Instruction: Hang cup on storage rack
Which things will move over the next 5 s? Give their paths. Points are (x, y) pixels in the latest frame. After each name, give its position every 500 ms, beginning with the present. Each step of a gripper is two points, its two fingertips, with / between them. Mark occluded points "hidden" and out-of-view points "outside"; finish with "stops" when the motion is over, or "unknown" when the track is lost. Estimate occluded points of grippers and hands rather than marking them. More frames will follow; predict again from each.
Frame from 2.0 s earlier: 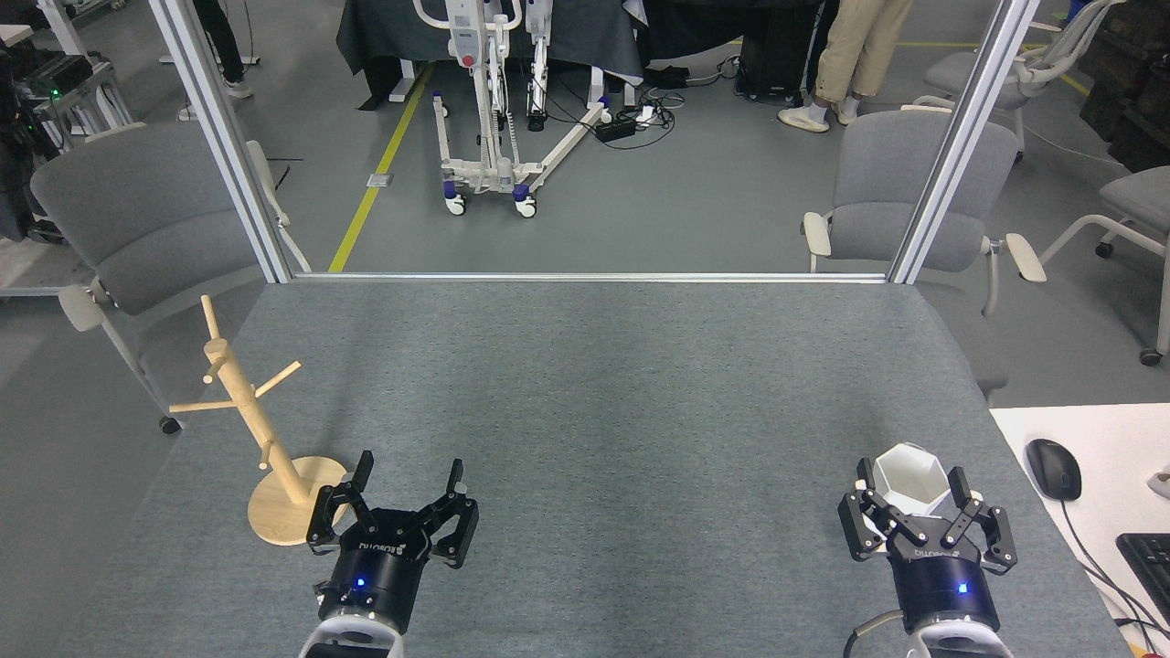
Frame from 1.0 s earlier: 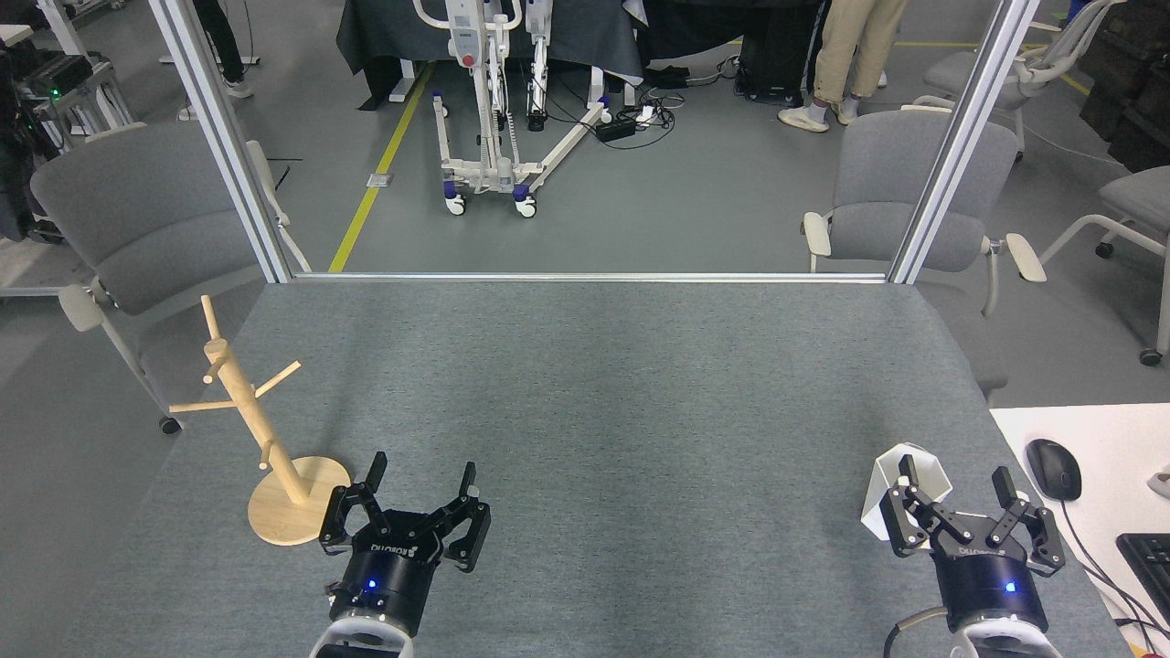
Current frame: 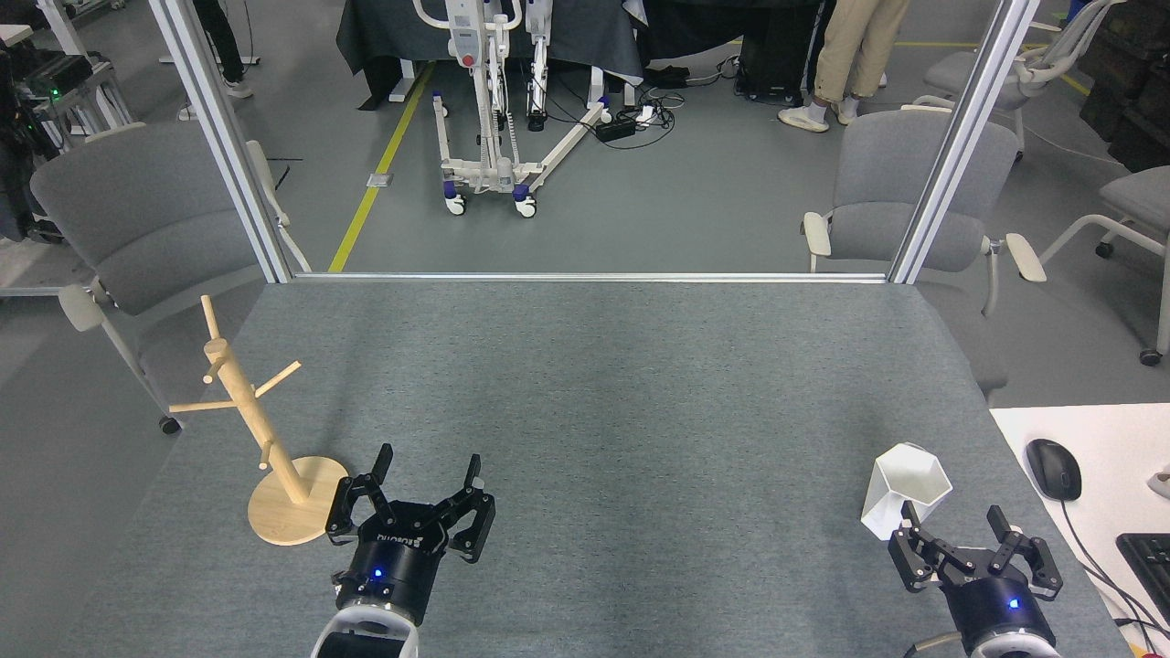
robot's right gripper: (987, 513)/(908, 512) (966, 510)/(889, 512) (955, 516)/(879, 520) (954, 503)/(879, 507) (953, 500)/(878, 502) (954, 494)/(880, 496) (953, 490)/(879, 492) (948, 482)/(875, 482) (941, 476)/(869, 478) (934, 468)/(863, 471) (929, 461)/(859, 464)

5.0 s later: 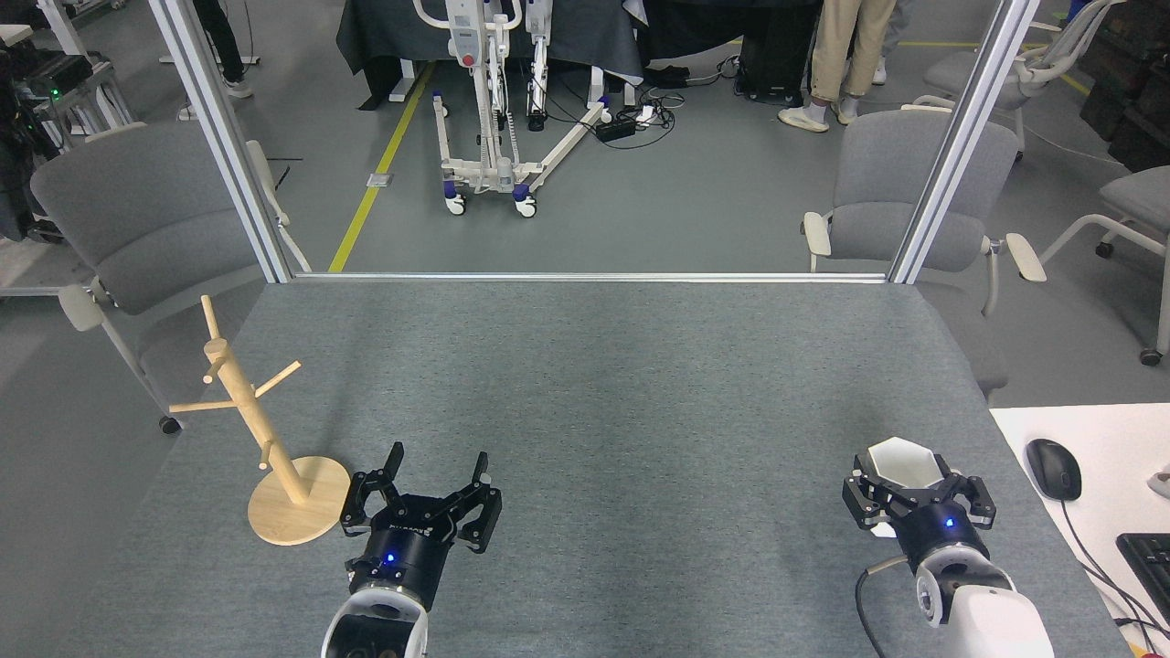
white hexagonal cup: (898, 486) (894, 482) (898, 471) (947, 410) (972, 338) (851, 292) (759, 308) (713, 332) (694, 339) (684, 348) (681, 351)
robot's left gripper: (392, 441)/(470, 447) (392, 440)/(470, 447) (393, 440)/(471, 447) (392, 440)/(470, 447) (392, 440)/(470, 446) (389, 441)/(467, 448) (396, 420)/(476, 431) (554, 361)/(627, 407) (620, 370)/(682, 429) (644, 366)/(701, 429) (627, 360)/(680, 421)
robot's right gripper: (929, 461)/(859, 464) (909, 456)/(873, 458) (908, 452)/(879, 453) (971, 370)/(938, 370) (1014, 296)/(991, 294) (867, 251)/(848, 249) (779, 273)/(758, 271) (729, 301)/(709, 299) (705, 309)/(686, 308) (695, 317)/(675, 316) (695, 322)/(675, 321)

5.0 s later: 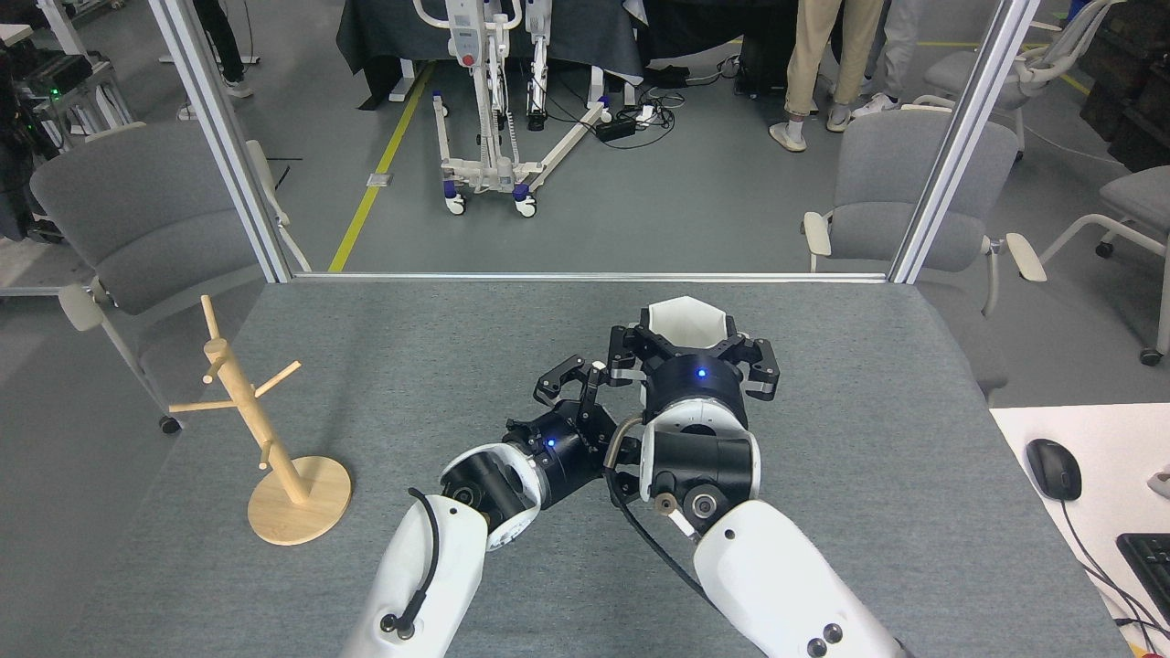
white hexagonal cup: (682, 351) (676, 355) (671, 362) (662, 363) (651, 368) (651, 366) (643, 374) (609, 407) (420, 454) (198, 468) (142, 467)
robot's left gripper: (626, 357)/(680, 417) (643, 360)/(691, 426) (657, 343)/(705, 405) (655, 363)/(691, 402) (669, 388)/(669, 388) (668, 388)/(668, 388) (665, 391)/(665, 391) (631, 427)/(631, 427) (444, 464)/(444, 464) (238, 467)/(238, 467) (178, 478)/(178, 478)
robot's right gripper: (695, 322)/(676, 321) (688, 325)/(669, 324) (682, 335)/(663, 334) (671, 339)/(652, 339) (664, 345)/(634, 344) (689, 355)/(602, 352) (695, 279)/(602, 272) (920, 268)/(838, 252) (997, 449)/(912, 442) (998, 464)/(913, 458) (974, 490)/(892, 484)

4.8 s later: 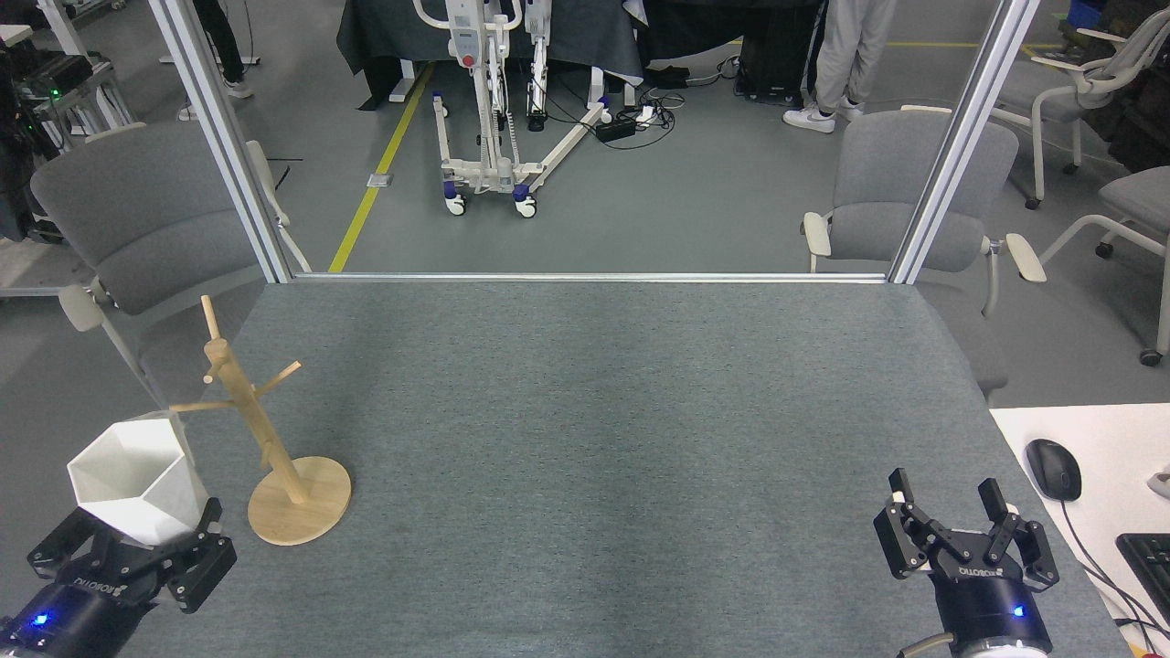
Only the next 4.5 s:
white hexagonal cup: (141, 479) (144, 449) (140, 444) (165, 438) (180, 446) (211, 449) (216, 457) stops
robot's left gripper: (184, 478)/(184, 478) (180, 456)/(180, 456) (164, 453)/(164, 453) (189, 445)/(189, 445) (181, 456)/(206, 460) (160, 463)/(242, 475) (207, 509)/(282, 517) (329, 483)/(396, 494) (484, 395)/(556, 414) (470, 412)/(546, 423)
robot's right gripper: (979, 484)/(896, 479) (977, 493)/(895, 488) (977, 486)/(896, 482) (959, 477)/(880, 476) (954, 477)/(875, 476) (951, 470)/(873, 468) (952, 469)/(874, 468) (953, 458)/(874, 457) (950, 435)/(872, 437) (957, 434)/(879, 433)

